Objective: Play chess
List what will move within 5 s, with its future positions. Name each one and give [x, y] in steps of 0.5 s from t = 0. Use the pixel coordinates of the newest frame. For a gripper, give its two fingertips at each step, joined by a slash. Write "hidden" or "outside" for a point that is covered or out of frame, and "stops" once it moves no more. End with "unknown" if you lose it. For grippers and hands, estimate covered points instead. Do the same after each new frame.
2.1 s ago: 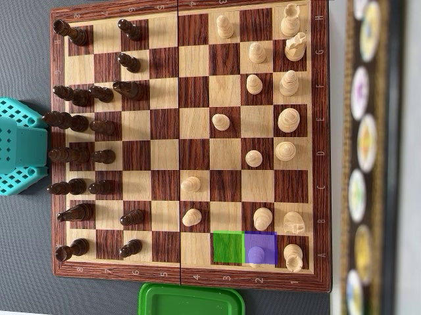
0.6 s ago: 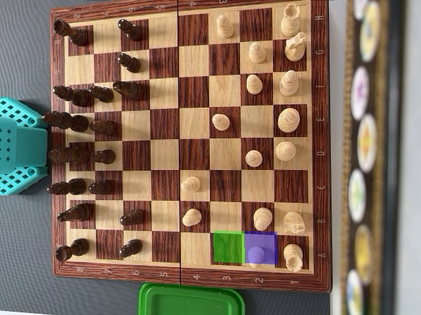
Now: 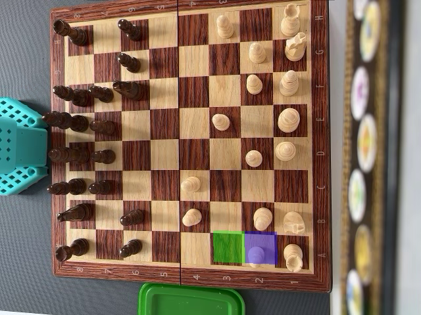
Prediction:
gripper: outside outside outside outside outside [67, 157]/[66, 175] [126, 192]/[126, 208] [208, 231]/[208, 247] [258, 236]/[257, 251] [282, 231]/[282, 246] [286, 229]/[287, 244]

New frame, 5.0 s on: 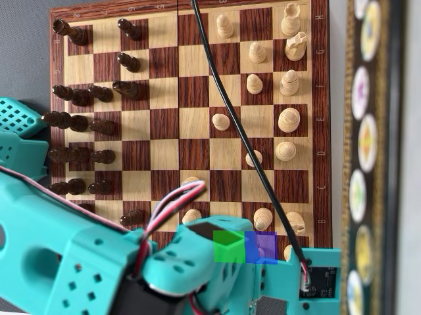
gripper: [286, 229]/[287, 244] [293, 229]/[293, 243] [295, 230]/[295, 244] [294, 233]/[294, 237] [292, 238]/[292, 242] [293, 239]/[294, 243] [271, 234]/[271, 238] [244, 233]/[244, 236] [249, 232]/[249, 235] stops

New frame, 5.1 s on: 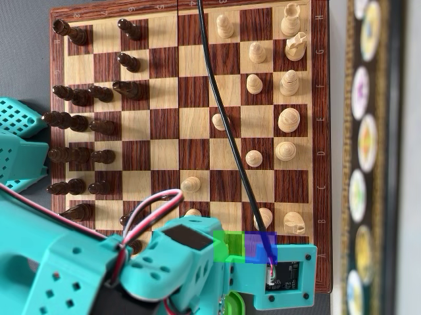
gripper: [250, 229]/[250, 236] [254, 235]/[254, 245] [257, 239]/[258, 250] [240, 246]/[240, 258] [162, 229]/[161, 242] [140, 165]/[140, 177] [149, 135]/[149, 150] [122, 105]/[122, 124] outside outside outside

